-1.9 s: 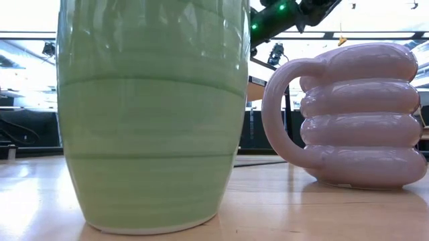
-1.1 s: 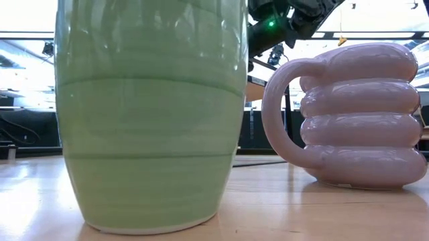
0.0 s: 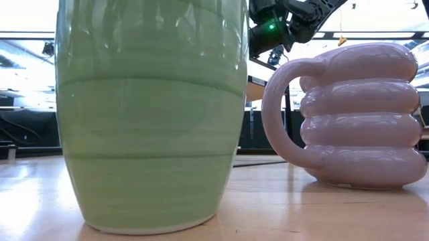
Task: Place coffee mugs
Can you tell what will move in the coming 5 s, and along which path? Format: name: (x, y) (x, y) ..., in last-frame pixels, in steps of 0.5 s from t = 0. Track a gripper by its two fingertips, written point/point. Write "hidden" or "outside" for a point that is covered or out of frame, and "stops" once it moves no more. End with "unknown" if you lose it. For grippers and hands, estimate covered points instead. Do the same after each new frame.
pink ribbed mug: (347, 116) (347, 116) (347, 116) (347, 116) (347, 116) (347, 116) (347, 116) (347, 116) (347, 116) (347, 116) (336, 117)
robot's left gripper: (126, 18)/(126, 17) (127, 20)/(127, 18) (134, 17)/(135, 16) (134, 17)/(135, 16) (134, 17)/(135, 16) (126, 25)/(125, 22) (117, 25)/(114, 18) (124, 24)/(123, 20) outside outside outside
robot's right gripper: (195, 64)/(208, 68) (187, 48)/(199, 55) (165, 43)/(181, 48) (160, 53)/(175, 59) (162, 60)/(176, 65) (167, 59)/(179, 61) (231, 17)/(230, 21) (329, 18)/(301, 34) (360, 8)/(327, 32) (388, 23)/(341, 51) (387, 78)/(349, 88)

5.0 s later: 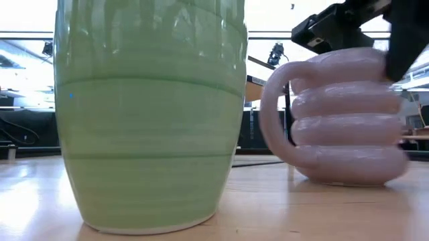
pink ribbed mug: (336, 117) (307, 75) (278, 33) (255, 0) hidden hidden hidden hidden hidden hidden hidden
robot's right gripper: (387, 78)/(349, 88) (355, 89)/(349, 91) (362, 6)/(355, 10) outside outside (210, 28)/(208, 28) (205, 47)/(203, 46) (205, 49)/(200, 48) (196, 45)/(192, 44) (189, 40)/(187, 40) (193, 39)/(191, 38)

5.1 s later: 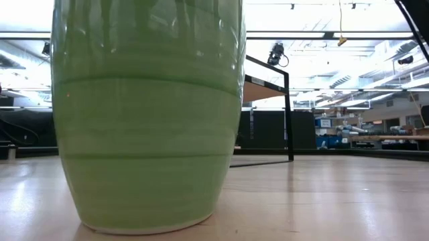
yellow mug: hidden hidden hidden hidden hidden hidden hidden (407, 123) (345, 126) (329, 125) (349, 125)
robot's right gripper: (193, 37)/(191, 36) (216, 15)/(209, 18) outside/(267, 5) outside/(349, 5) outside/(425, 56) outside outside (376, 106)/(371, 106) (308, 105)/(304, 105) (317, 105)/(314, 106) (343, 100)/(341, 101)

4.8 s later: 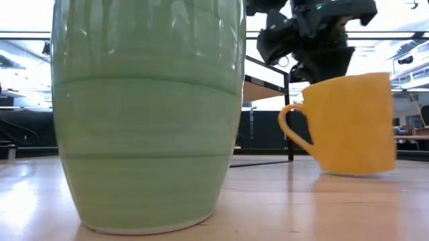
yellow mug: (341, 124) (361, 128) (368, 131) (361, 134) (361, 134) (362, 134) (365, 134) (358, 134) (345, 133) stops
robot's right gripper: (331, 106)/(330, 107) (375, 107)/(373, 108) (369, 117)/(370, 117) (355, 111)/(359, 114) (384, 75)/(374, 83) (402, 94)/(383, 94) (398, 116)/(394, 116) (348, 116)/(348, 118) (348, 95)/(345, 102) (381, 97)/(359, 97) (373, 121)/(364, 120)

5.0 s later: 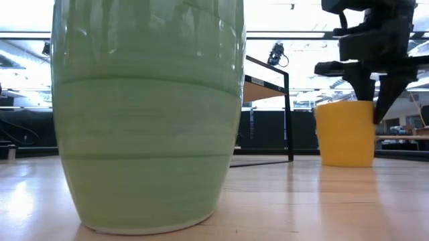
yellow mug: (345, 134) (335, 78) (308, 38) (273, 41) (236, 55) (227, 62) hidden hidden hidden hidden hidden
robot's right gripper: (373, 121)/(364, 120) (356, 69)/(354, 69) (317, 18)/(317, 19) (276, 14)/(276, 15) (240, 41)/(239, 42) (233, 58)/(232, 59) (226, 56)/(226, 57) (216, 49)/(217, 51) (224, 33)/(224, 35) (247, 31)/(247, 33) (235, 61)/(236, 62)

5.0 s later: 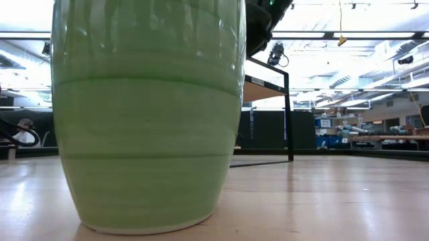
robot's left gripper: outside outside outside outside outside outside outside outside (133, 12)/(132, 10) (178, 18)/(178, 17) (189, 24)/(189, 22)
robot's right gripper: (235, 61)/(236, 62) (228, 64)/(228, 65) (232, 54)/(232, 56) (257, 29)/(256, 31) (256, 30)/(256, 31) (259, 29)/(259, 30) (260, 30)/(259, 32) (260, 31)/(260, 32) (262, 32)/(262, 33) (268, 27)/(267, 28) (270, 20)/(269, 22)

